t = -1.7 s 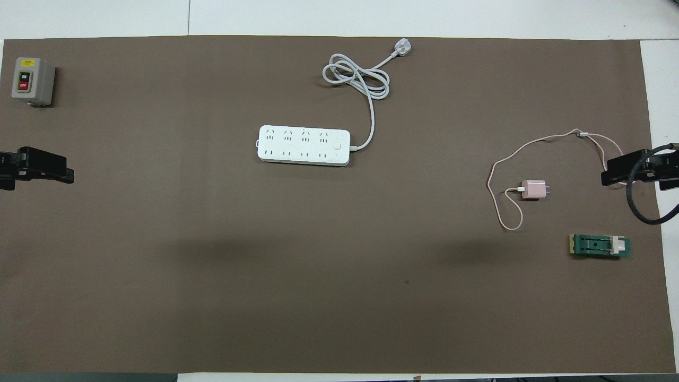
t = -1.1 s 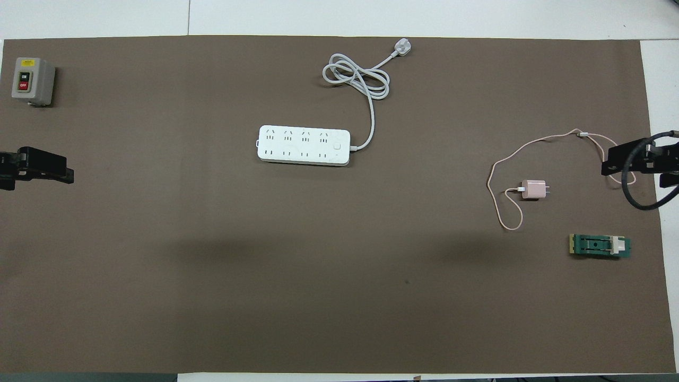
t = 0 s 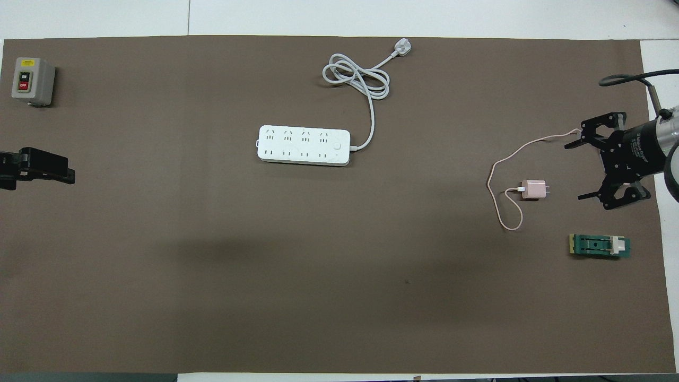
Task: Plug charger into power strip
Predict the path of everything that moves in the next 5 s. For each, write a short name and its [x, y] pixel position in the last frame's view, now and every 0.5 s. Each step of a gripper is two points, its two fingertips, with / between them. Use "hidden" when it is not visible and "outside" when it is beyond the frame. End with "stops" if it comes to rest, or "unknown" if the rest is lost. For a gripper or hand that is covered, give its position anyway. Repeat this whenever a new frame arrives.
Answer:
pink charger with cable: [534, 189] [534, 189] [534, 189] [534, 189] [534, 189] [534, 189] [534, 189] [534, 189] [531, 183] [527, 175] [504, 165]
robot's left gripper: [68, 177]/[12, 183] [94, 173]/[49, 179] [153, 172]/[131, 184] [215, 141]/[216, 159] [255, 147]/[262, 161] [274, 152]/[282, 162] [301, 140]/[308, 151] [307, 139]/[311, 150] [316, 148]/[319, 160] [316, 148]/[320, 161] [324, 152]/[327, 164]
robot's right gripper: [581, 195]/[569, 148] [568, 197]/[559, 154] [558, 205]/[549, 163] [548, 211]/[542, 173] [544, 214]/[539, 176] [547, 206]/[543, 169] [542, 209]/[538, 172] [540, 212]/[535, 176] [539, 213]/[534, 180] [534, 200]/[532, 182] [512, 173]/[510, 152]

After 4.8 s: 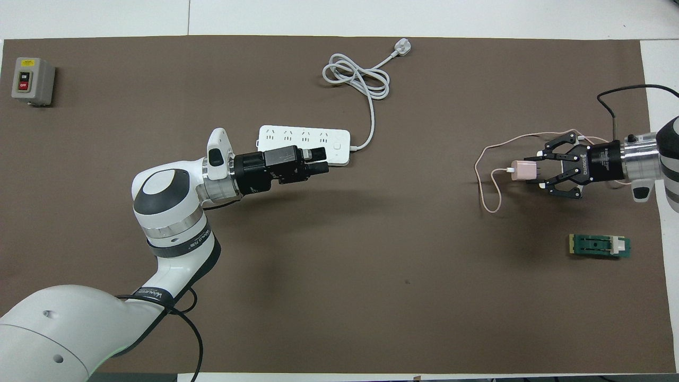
pink charger with cable: [524, 170] [461, 155] [411, 162] [367, 163] [349, 152] [339, 154] [337, 155] [336, 156] [332, 165] [332, 171] [332, 171]
robot's left gripper: [323, 151]/[326, 164] [323, 151]/[326, 164] [322, 148]/[325, 161] [322, 148]/[325, 161] [333, 155]/[335, 166] [336, 157]/[337, 168] [337, 157]/[337, 167] [336, 155]/[337, 164] [341, 155]/[341, 161] [343, 156]/[343, 159] [335, 151]/[336, 158]
robot's right gripper: [526, 181]/[524, 161] [464, 167]/[462, 144] [414, 178]/[411, 155] [373, 176]/[373, 153] [352, 166]/[354, 142] [340, 169]/[342, 145] [340, 169]/[342, 145] [340, 169]/[342, 145] [336, 182]/[335, 158] stops

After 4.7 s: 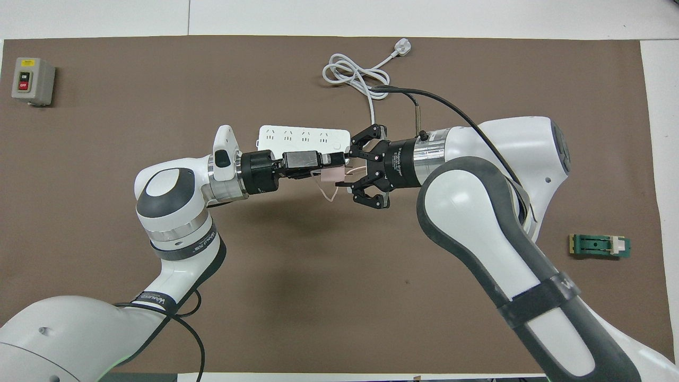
pink charger with cable: [332, 171] [331, 172] [336, 171] [339, 170] [339, 170] [339, 170] [339, 169] [338, 168] [326, 158] [298, 147] [239, 146]
robot's left gripper: [342, 155]/[342, 159] [332, 150]/[333, 159] [332, 151]/[333, 160] [332, 155]/[334, 163] [336, 157]/[336, 160] [336, 157]/[336, 160] [336, 157]/[336, 160] [335, 156]/[335, 159] [327, 149]/[327, 153] [297, 131]/[296, 137] [236, 133]/[231, 139]
robot's right gripper: [338, 183]/[337, 159] [337, 185]/[336, 161] [342, 183]/[340, 159] [345, 183]/[343, 159] [345, 182]/[344, 158] [345, 183]/[344, 158] [346, 183]/[344, 157] [353, 193]/[350, 145] [383, 189]/[373, 142] [403, 190]/[390, 143] [442, 187]/[420, 145]

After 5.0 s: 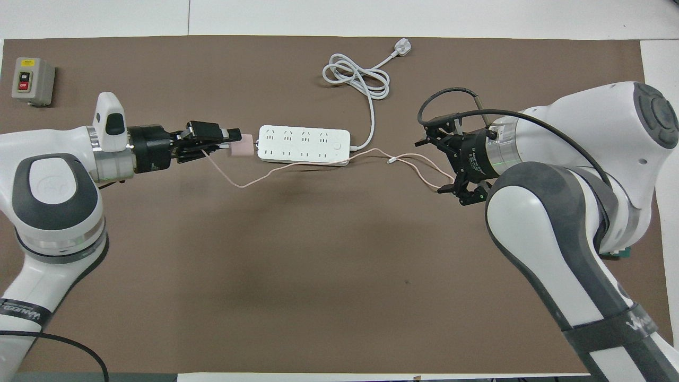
pink charger with cable: [242, 145] [189, 155] [173, 158] [165, 155] [170, 146] [162, 138] [193, 143] [217, 139] [239, 133] [252, 138] [261, 144]
robot's left gripper: [240, 133]/[235, 139] [187, 144]/[177, 149] [175, 145]/[162, 149] [167, 142]/[153, 147] [168, 133]/[157, 142] [158, 126]/[149, 138] [178, 129]/[175, 145] [208, 131]/[207, 145] [231, 125]/[230, 138] [246, 127]/[247, 140] [252, 137]/[252, 150]
robot's right gripper: [439, 187]/[419, 144] [484, 190]/[450, 156] [531, 191]/[488, 166] [590, 188]/[538, 170] [618, 182]/[564, 167] [670, 176]/[615, 156] outside/[629, 163] stops

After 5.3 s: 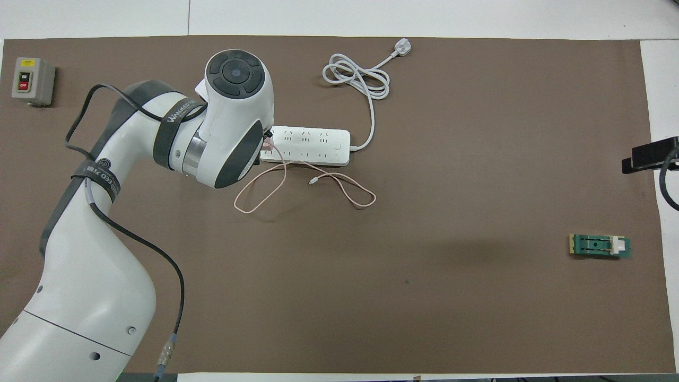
robot's left gripper: [254, 134]/[254, 148] [255, 140]/[255, 152] [255, 140]/[255, 153] [257, 139]/[257, 152] [258, 142]/[258, 155] [259, 143]/[259, 156] [259, 144]/[259, 157] [260, 144]/[259, 157] [255, 127]/[254, 166] [215, 113]/[209, 159] [129, 123]/[97, 167]

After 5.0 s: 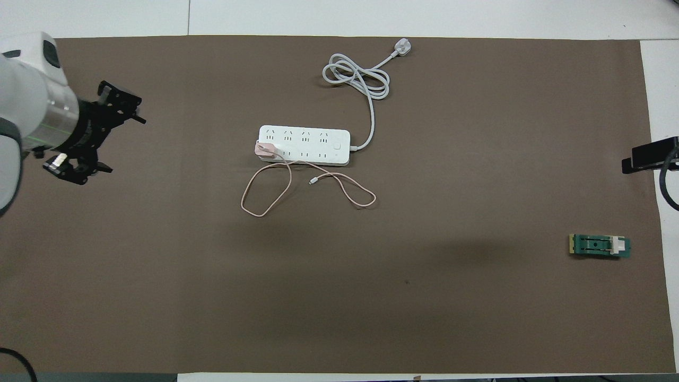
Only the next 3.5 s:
robot's left gripper: [134, 121]/[103, 166] [59, 142]/[8, 172] [46, 152]/outside [29, 153]/outside [24, 155]/outside [30, 155]/outside [43, 156]/outside [48, 162]/outside

